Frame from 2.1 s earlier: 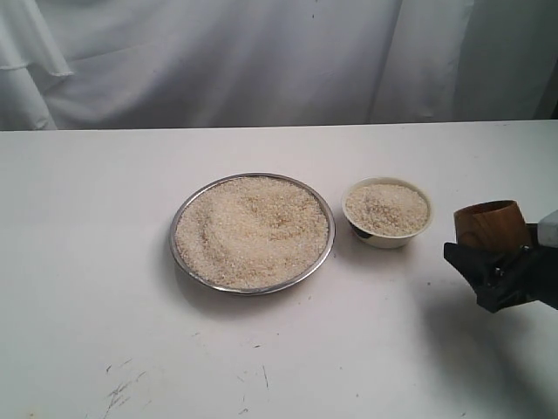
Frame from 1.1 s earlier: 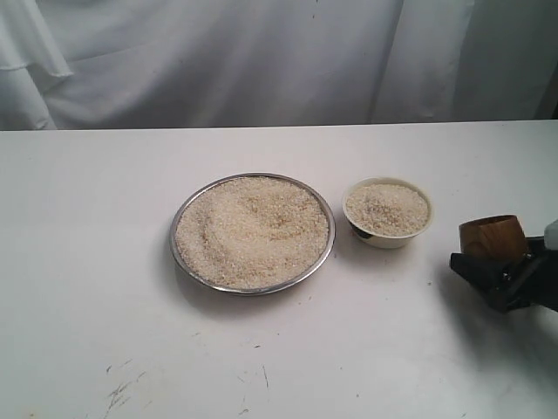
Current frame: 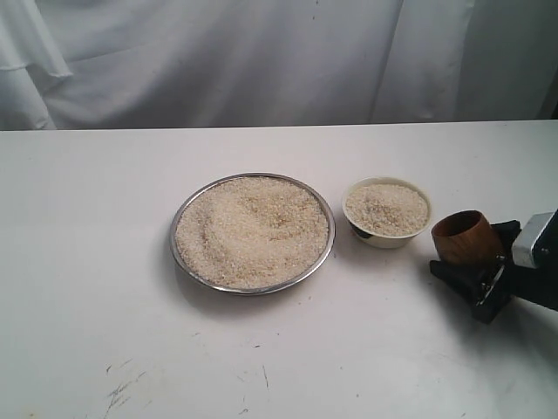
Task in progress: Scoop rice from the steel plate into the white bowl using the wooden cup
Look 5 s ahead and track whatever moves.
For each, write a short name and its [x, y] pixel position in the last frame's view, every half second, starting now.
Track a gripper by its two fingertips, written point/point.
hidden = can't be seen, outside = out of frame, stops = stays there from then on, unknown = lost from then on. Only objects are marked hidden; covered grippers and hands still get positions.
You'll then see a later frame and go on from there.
wooden cup: [467, 242] [470, 236] [469, 224] [464, 222] [463, 224] [462, 227] [462, 229] [463, 229] [458, 238] [454, 247] [454, 250]
robot's right gripper: [435, 267]/[463, 233] [438, 261]/[466, 226] [434, 252]/[463, 217] [429, 249]/[458, 213] [427, 256]/[456, 221] [428, 254]/[457, 222] [428, 254]/[457, 222] [428, 250]/[458, 223] [420, 256]/[447, 227] [418, 255]/[449, 227] [423, 252]/[458, 222]

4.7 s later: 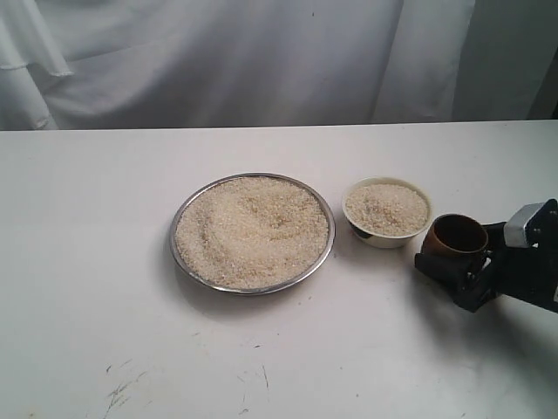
robot's right gripper: [419, 261]/[451, 233] [433, 229]/[471, 199] [508, 108]/[553, 93] outside outside outside outside outside outside outside outside

